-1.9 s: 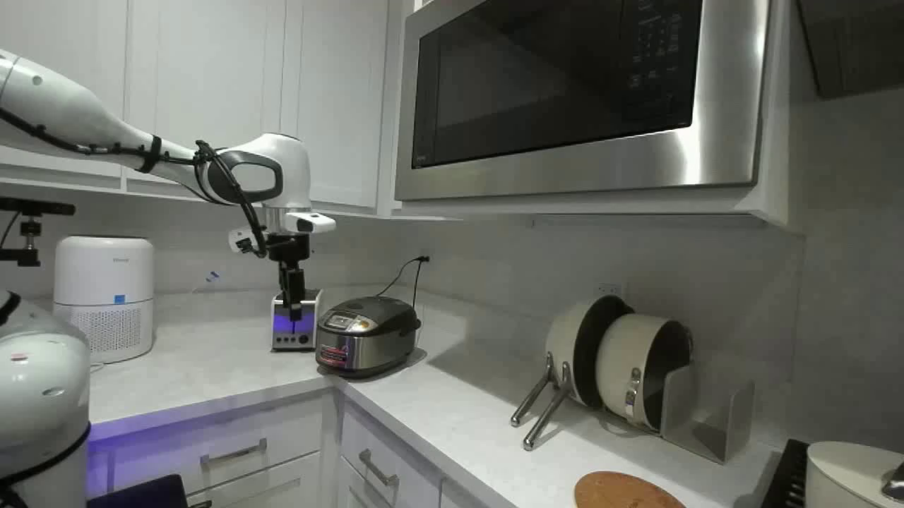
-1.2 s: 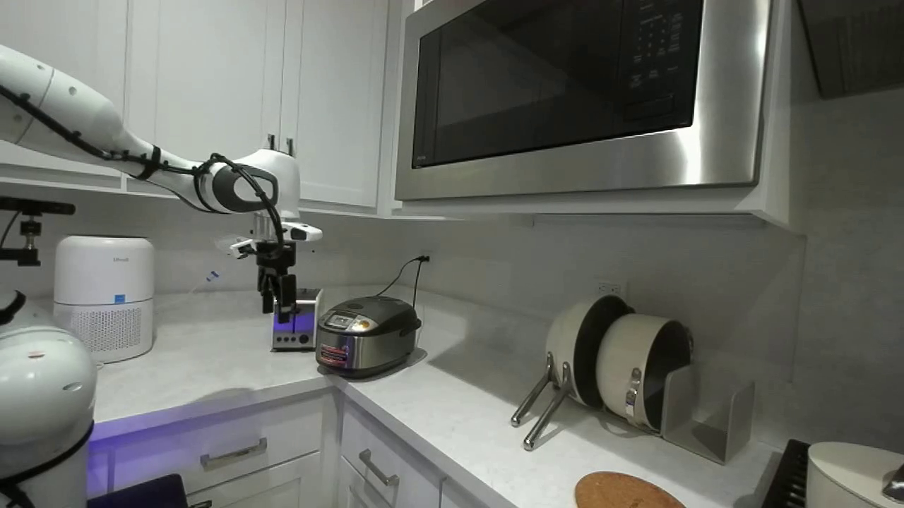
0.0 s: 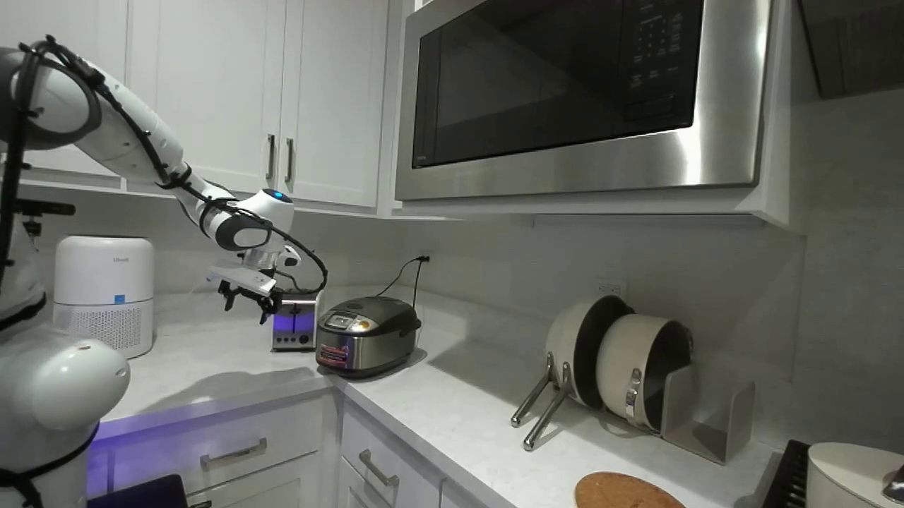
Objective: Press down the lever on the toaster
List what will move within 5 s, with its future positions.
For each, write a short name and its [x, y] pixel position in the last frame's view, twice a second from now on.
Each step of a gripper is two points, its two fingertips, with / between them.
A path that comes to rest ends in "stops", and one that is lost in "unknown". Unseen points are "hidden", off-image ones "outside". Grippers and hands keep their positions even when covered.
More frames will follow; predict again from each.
gripper: [263, 322]/[231, 310] [255, 315]/[222, 307] [261, 301]/[229, 297] [274, 296]/[243, 296] [295, 294]/[266, 297] [307, 291]/[281, 294] [305, 292]/[295, 293] [301, 295]/[301, 295] [301, 300]/[300, 300] [296, 304]/[296, 305] [290, 309]/[290, 309]

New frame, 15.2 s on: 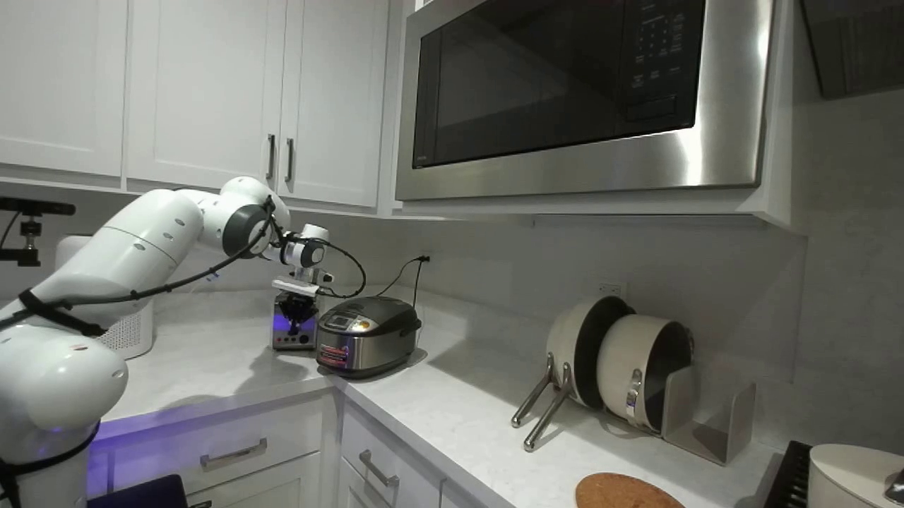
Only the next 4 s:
gripper: [294, 332]/[293, 332] [294, 334]/[279, 330] [298, 334]/[272, 330] [304, 325]/[278, 324] [307, 309]/[281, 309] [304, 290]/[279, 291] [289, 274]/[267, 276] [268, 262]/[253, 262] [262, 260]/[250, 259]

